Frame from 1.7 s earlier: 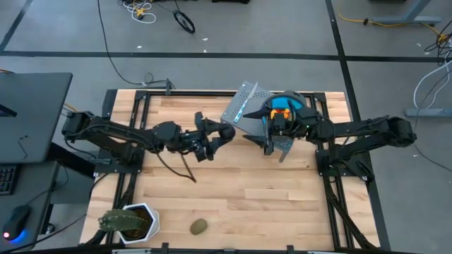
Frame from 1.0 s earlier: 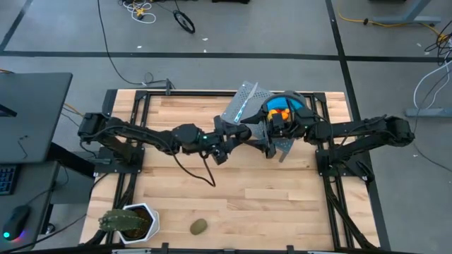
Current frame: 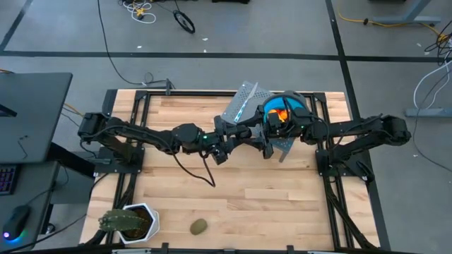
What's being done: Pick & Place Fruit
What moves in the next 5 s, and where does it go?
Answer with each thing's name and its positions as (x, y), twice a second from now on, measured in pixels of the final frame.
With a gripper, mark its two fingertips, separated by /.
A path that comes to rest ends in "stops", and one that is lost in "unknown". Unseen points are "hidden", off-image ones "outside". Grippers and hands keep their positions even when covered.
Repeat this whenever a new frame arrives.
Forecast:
dark avocado: (244, 133) (247, 127) (251, 120) (272, 110) (284, 104) (288, 104) stops
robot's left gripper: (247, 129)/(248, 139) (246, 125)/(247, 136) (240, 115)/(246, 134) (234, 121)/(243, 140) (230, 135)/(238, 152) (223, 140)/(231, 157) (220, 156)/(226, 173) (212, 183)/(213, 201) (209, 184)/(212, 202) (210, 189)/(213, 208) (199, 205)/(205, 223)
robot's right gripper: (240, 139)/(237, 125) (239, 136)/(238, 122) (242, 127)/(242, 115) (266, 112)/(272, 101) (274, 109)/(282, 99) (281, 103)/(293, 93) (280, 103)/(292, 92) (278, 104)/(290, 92) (276, 105)/(287, 94) (275, 108)/(285, 96) (274, 109)/(284, 96)

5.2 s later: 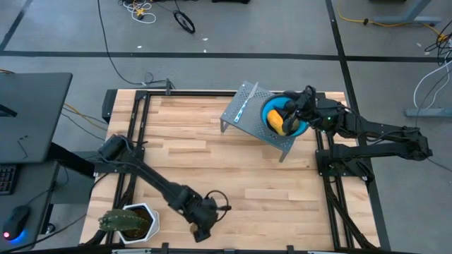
green-brown kiwi: (198, 226) (198, 226) (193, 224) (188, 223) (188, 222) hidden hidden (224, 176) (240, 175) hidden (261, 160)
robot's left gripper: (199, 215)/(205, 232) (199, 214)/(207, 231) (193, 215)/(201, 231) (192, 214)/(197, 232) (186, 211)/(189, 230) (186, 209)/(188, 228) (187, 209)/(188, 222) (213, 186)/(212, 199) (247, 165)/(247, 176) (261, 159)/(260, 172) (271, 160)/(270, 173)
robot's right gripper: (273, 107)/(283, 94) (273, 105)/(283, 92) (273, 106)/(283, 93) (273, 106)/(283, 93) (273, 106)/(283, 93) (273, 106)/(283, 93) (273, 107)/(283, 94) (273, 108)/(282, 94) (271, 117)/(277, 102) (282, 118)/(287, 102) (285, 114)/(293, 99)

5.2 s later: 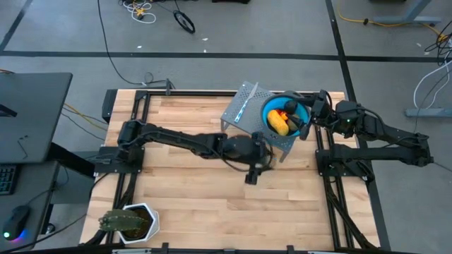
green-brown kiwi: (261, 160) (275, 141) (275, 134) (260, 134) (240, 131) (234, 131) (235, 136) (235, 136) (235, 136) (235, 134) (243, 127)
robot's left gripper: (274, 156)/(272, 168) (282, 133)/(282, 147) (281, 122)/(283, 136) (270, 132)/(271, 145) (238, 118)/(241, 130) (239, 125)/(241, 139) (240, 127)/(241, 141) (240, 128)/(241, 141) (240, 128)/(241, 142) (240, 127)/(241, 143) (236, 124)/(238, 145)
robot's right gripper: (285, 115)/(293, 100) (286, 115)/(294, 100) (283, 133)/(282, 116) (278, 134)/(278, 116) (258, 136)/(258, 118) (239, 143)/(238, 125) (233, 146)/(233, 129) (232, 148)/(232, 130) (232, 144)/(232, 131) (232, 141)/(233, 129) (235, 139)/(237, 127)

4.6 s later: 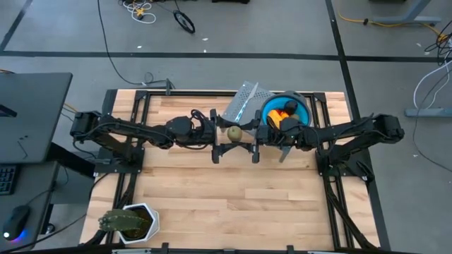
green-brown kiwi: (234, 134) (245, 125) (258, 117) (274, 108) (278, 106) stops
robot's left gripper: (240, 127)/(241, 144) (234, 124)/(235, 144) (227, 115)/(233, 134) (227, 115)/(233, 134) (227, 115)/(233, 134) (227, 115)/(233, 134) (227, 115)/(233, 134) (227, 117)/(232, 136) (227, 118)/(232, 137) (232, 121)/(236, 134) (233, 126)/(235, 131)
robot's right gripper: (232, 140)/(233, 128) (237, 136)/(239, 124) (259, 118)/(265, 107) (269, 114)/(276, 105) (272, 112)/(282, 102) (271, 111)/(282, 100) (254, 133)/(257, 118) (251, 135)/(253, 119) (247, 135)/(248, 124) (247, 132)/(249, 122) (248, 129)/(249, 124)

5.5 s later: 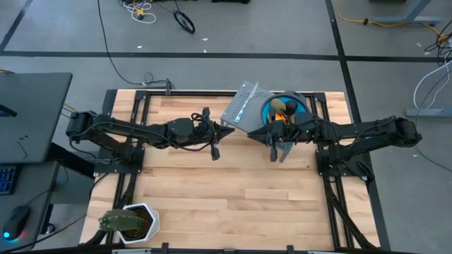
robot's left gripper: (234, 129)/(234, 130) (235, 131)/(235, 131) (234, 133)/(234, 133) (221, 133)/(221, 133) (197, 132)/(197, 132) (185, 135)/(185, 135) (176, 134)/(176, 135) stops
robot's right gripper: (248, 137)/(248, 134) (248, 136)/(248, 136) (253, 133)/(253, 133) (276, 133)/(276, 133) (287, 136)/(287, 136) (292, 135)/(292, 135) (292, 142)/(292, 142) (300, 150)/(300, 150) (297, 152)/(297, 152) (290, 150)/(290, 150) (288, 152)/(288, 152)

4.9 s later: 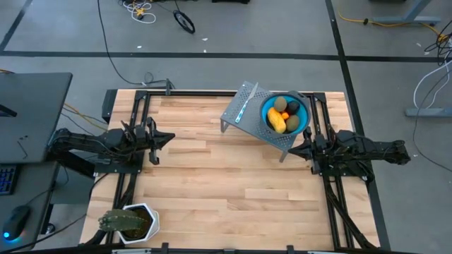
robot's left gripper: (175, 135)/(175, 135) (175, 135)/(175, 136) (175, 136)/(175, 137) (176, 137)/(176, 139) (178, 147)/(178, 147) (178, 144)/(178, 144) (178, 135)/(178, 136) stops

